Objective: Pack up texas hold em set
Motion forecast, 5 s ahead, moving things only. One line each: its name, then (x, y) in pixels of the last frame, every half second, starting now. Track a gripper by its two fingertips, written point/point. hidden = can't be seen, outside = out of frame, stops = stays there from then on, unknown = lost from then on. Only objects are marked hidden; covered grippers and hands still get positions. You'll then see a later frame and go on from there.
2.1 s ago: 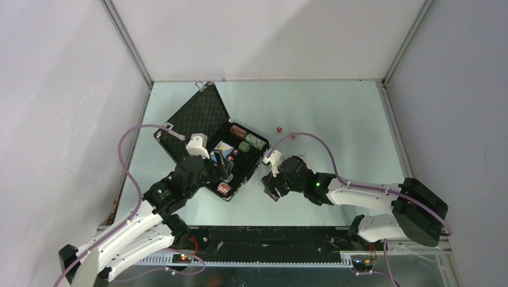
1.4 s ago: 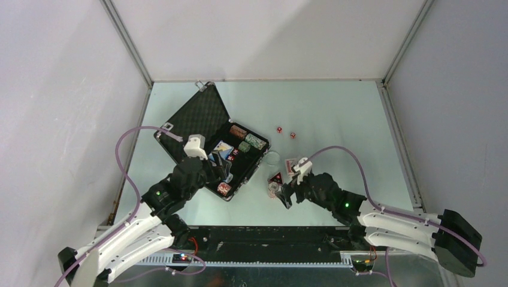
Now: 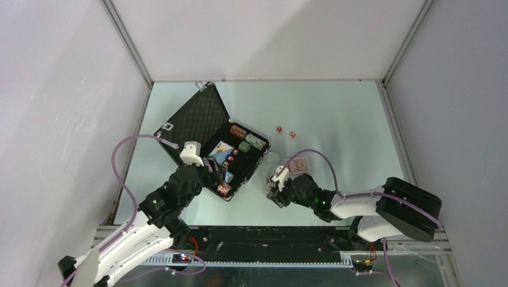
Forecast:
red and white poker chip stack: (272, 190) (260, 150) (259, 155) (248, 149) stops
robot's right gripper: (267, 194)/(272, 186) (256, 148)/(261, 142) (257, 156)/(262, 151) (248, 152)/(253, 146) (241, 144)/(246, 139) (246, 149)/(251, 144) (247, 152)/(253, 146) (258, 139)/(271, 130) (288, 125)/(302, 125) (291, 129)/(302, 132) (287, 129)/(295, 132)

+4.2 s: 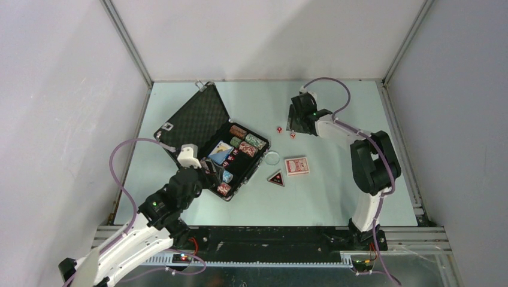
red die: (293, 136) (293, 136) (291, 137) (291, 137) (290, 138) (282, 144) (276, 148) (276, 148) (276, 149) (277, 150) hidden
robot's right gripper: (291, 127)/(303, 129) (288, 127)/(298, 129) (289, 132)/(295, 134) (290, 134)/(295, 135) (289, 134)/(293, 135) (273, 133)/(274, 133) (270, 136)/(278, 134) (274, 145)/(282, 143) (274, 147)/(280, 146) (275, 148)/(279, 147) (271, 140)/(274, 139)

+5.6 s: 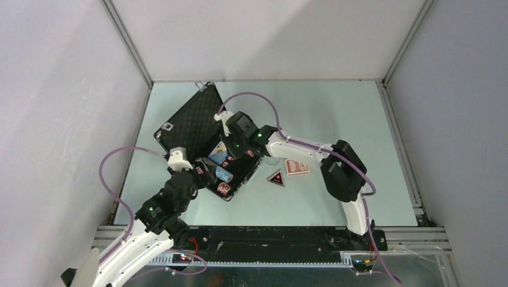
robot's right gripper: (229, 153)/(232, 151) (224, 160)/(226, 158) (226, 157)/(229, 155) (227, 156)/(230, 154) (226, 160)/(232, 155) (229, 157)/(231, 155) (229, 155)/(230, 154) (230, 155)/(230, 154) (229, 155)/(230, 154) (230, 155)/(233, 153) (245, 148)/(253, 143)

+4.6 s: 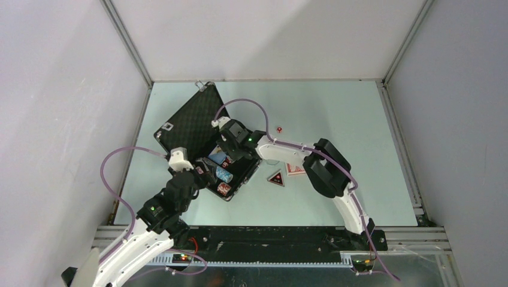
robot's right gripper: (230, 156)/(237, 150) (255, 142)/(263, 138) (279, 135)/(287, 133) (277, 132)/(284, 129) (279, 129)/(282, 128) (278, 133)/(281, 131) (244, 144)/(247, 142) (229, 158)/(232, 156) (225, 162)/(228, 160) (223, 157)/(226, 156) (222, 158)/(226, 156)

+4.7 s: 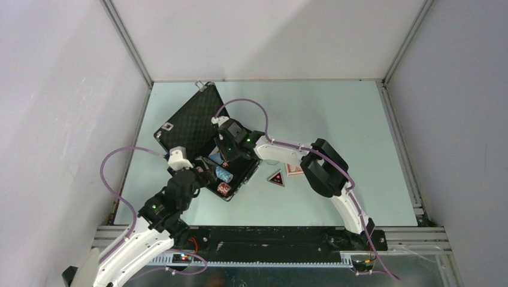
robot's right gripper: (222, 158)/(226, 156) (224, 162)/(228, 160) (225, 161)/(229, 159) (222, 163)/(229, 158) (224, 157)/(232, 152) (230, 159)/(233, 157) (230, 160)/(232, 158) (227, 156)/(229, 155) (229, 153)/(231, 152) (256, 163)/(273, 155) (287, 163)/(309, 161)

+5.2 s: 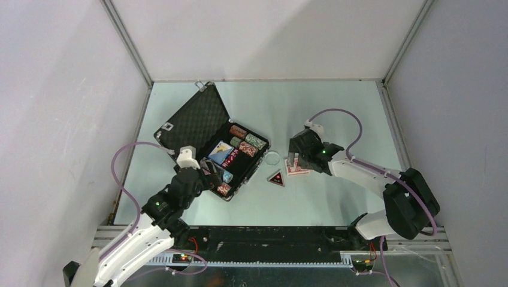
red card deck: (297, 166) (297, 166) (297, 166) (297, 166) (297, 166) (298, 165) (288, 165) (263, 164) (246, 165) (238, 165) (239, 164)
robot's right gripper: (292, 161)/(314, 163) (299, 153)/(316, 169) (298, 160)/(310, 178) (296, 158)/(305, 177) (295, 161)/(301, 174) (298, 157)/(307, 170) (286, 156)/(298, 167) (252, 155)/(265, 164) (231, 152)/(244, 161) (231, 154)/(248, 166) (241, 154)/(255, 161)

